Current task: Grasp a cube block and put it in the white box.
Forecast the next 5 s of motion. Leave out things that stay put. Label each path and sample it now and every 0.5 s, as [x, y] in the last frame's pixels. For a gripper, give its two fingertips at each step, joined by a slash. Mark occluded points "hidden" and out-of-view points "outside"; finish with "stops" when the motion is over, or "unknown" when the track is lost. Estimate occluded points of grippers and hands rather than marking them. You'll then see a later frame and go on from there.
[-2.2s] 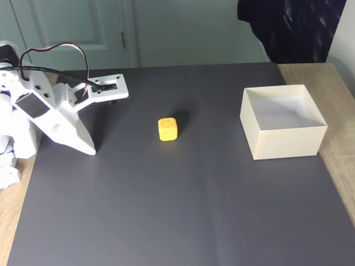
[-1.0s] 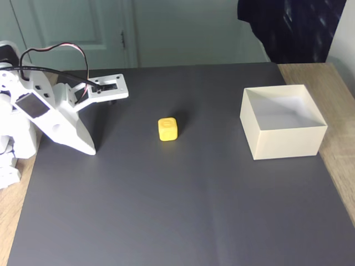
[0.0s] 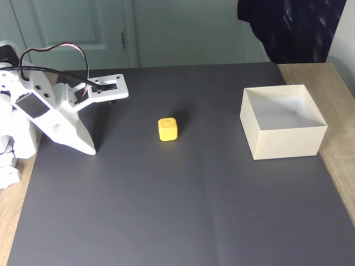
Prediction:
gripper: [99, 149]/[100, 148] [99, 149]/[100, 148] [99, 155]/[100, 154] [101, 150]/[102, 150] [115, 130]/[115, 129] [158, 102]/[158, 101] [168, 119]/[180, 101] [184, 134]/[203, 112] [184, 142]/[204, 120] [182, 146]/[200, 126] [181, 147]/[197, 130]

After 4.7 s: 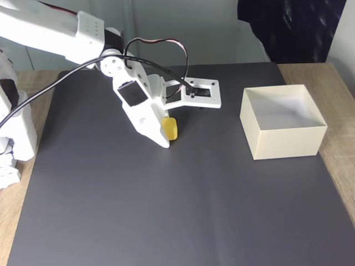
yellow cube block: [168, 129] [170, 130] [177, 116] [205, 99] [245, 85] [286, 71] [280, 88] [284, 85] [271, 108] [263, 122] [263, 122]
gripper: [181, 147]/[198, 129] [182, 144]/[191, 133] [186, 138]/[193, 130] [223, 81]/[227, 70] [261, 51]/[265, 38] [307, 79]/[312, 66] [303, 97]/[307, 86] [307, 94]/[311, 81] [306, 99]/[315, 75] [265, 72]/[265, 72] [191, 72]/[191, 72]

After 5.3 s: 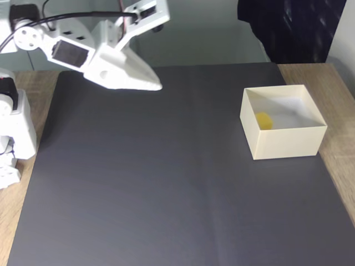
gripper: [169, 77]/[169, 76] [135, 99]/[135, 99] [115, 123]/[115, 123] [102, 138]/[102, 138] [99, 146]/[99, 146] stops

